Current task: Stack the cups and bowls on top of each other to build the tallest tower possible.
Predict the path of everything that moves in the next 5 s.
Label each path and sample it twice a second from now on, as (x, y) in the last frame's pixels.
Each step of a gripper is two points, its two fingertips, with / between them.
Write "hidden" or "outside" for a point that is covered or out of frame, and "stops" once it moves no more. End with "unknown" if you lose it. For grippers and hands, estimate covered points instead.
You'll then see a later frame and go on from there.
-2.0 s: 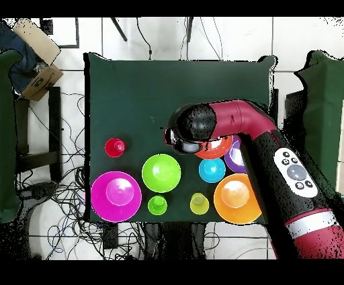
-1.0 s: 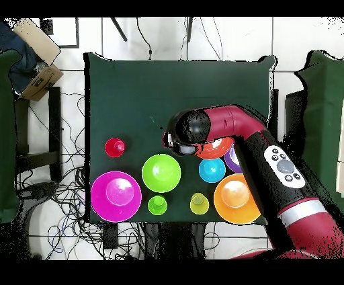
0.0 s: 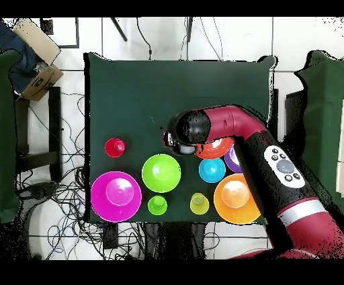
gripper: (171, 141)/(182, 140) (170, 139)/(180, 138) (171, 139)/(181, 139) (173, 141)/(183, 140) (173, 143)/(183, 142) (171, 145)/(181, 144) (170, 145)/(180, 144) (170, 141)/(180, 140) (173, 140)/(184, 140) (179, 143)/(191, 143) (179, 149)/(190, 149)

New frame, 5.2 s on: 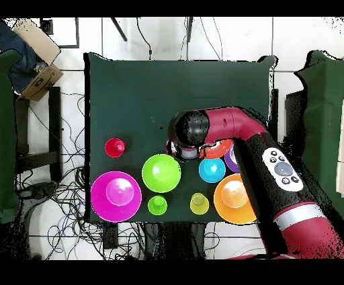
green bowl: (161, 173) (161, 173) (161, 173) (161, 173) (161, 173) (161, 173) (162, 173) (165, 172) (171, 173) stops
gripper: (176, 153)/(187, 153) (173, 157)/(184, 157) (173, 158)/(183, 158) (171, 159)/(181, 158) (171, 160)/(181, 159) (171, 163)/(181, 162) (173, 166)/(183, 165) (176, 168)/(185, 167) stops

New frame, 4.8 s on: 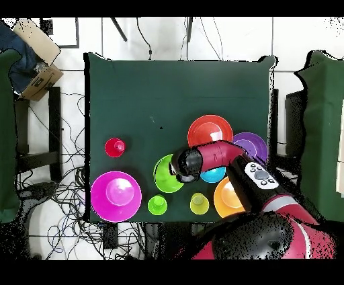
green bowl: (170, 173) (170, 173) (170, 173) (168, 173) (162, 174) (163, 175) (168, 171) (173, 165) (179, 153) (186, 149) (190, 150)
gripper: (176, 169)/(185, 167) (176, 169)/(185, 167) (176, 169)/(185, 167) (176, 172)/(183, 171) (179, 171)/(180, 171) (180, 172)/(180, 172) (185, 173)/(185, 173) (191, 166)/(191, 166) (198, 153)/(198, 153) (206, 152)/(206, 152) (209, 151)/(209, 151)

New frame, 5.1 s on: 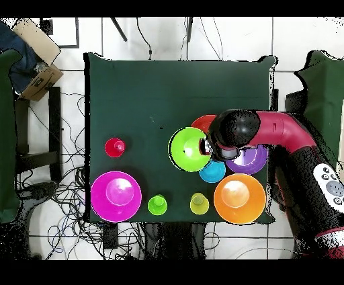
green bowl: (190, 149) (195, 147) (204, 145) (206, 143) (206, 142) (207, 142) (212, 140) stops
gripper: (210, 151)/(210, 151) (216, 148)/(216, 148) (225, 145)/(225, 145) (225, 142)/(225, 142) (225, 142)/(225, 142) (225, 142)/(226, 142) (220, 143)/(231, 141) (221, 143)/(231, 141) (230, 146)/(240, 143) (240, 145)/(250, 142) (239, 145)/(248, 141)

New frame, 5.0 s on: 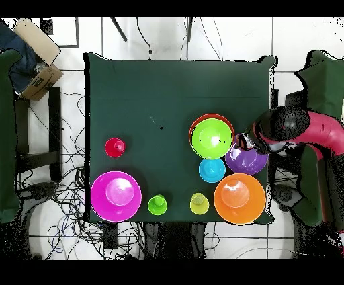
gripper: (239, 145)/(249, 141) (242, 144)/(252, 141) (251, 146)/(261, 143) (255, 145)/(264, 142) (256, 143)/(266, 139) (257, 135)/(266, 131) (253, 136)/(263, 131) (252, 137)/(262, 132) (251, 136)/(260, 131) (252, 137)/(260, 133) (257, 138)/(260, 136)

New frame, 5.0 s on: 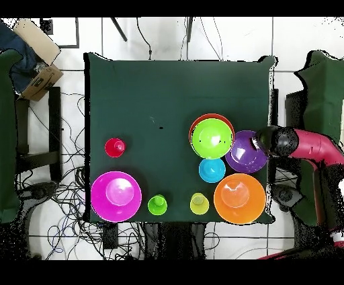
purple bowl: (247, 151) (246, 152) (247, 153) (258, 150) (273, 148) (273, 143) (264, 137) (253, 131) (247, 133) (243, 139) (240, 141)
gripper: (257, 138)/(260, 136) (257, 139)/(260, 138) (260, 141)/(262, 141) (276, 144)/(276, 144) (295, 139)/(295, 139) (296, 134)/(296, 134) (283, 123)/(283, 123) (274, 116)/(274, 116) (273, 121)/(273, 121) (269, 127)/(269, 127) (258, 128)/(258, 128)

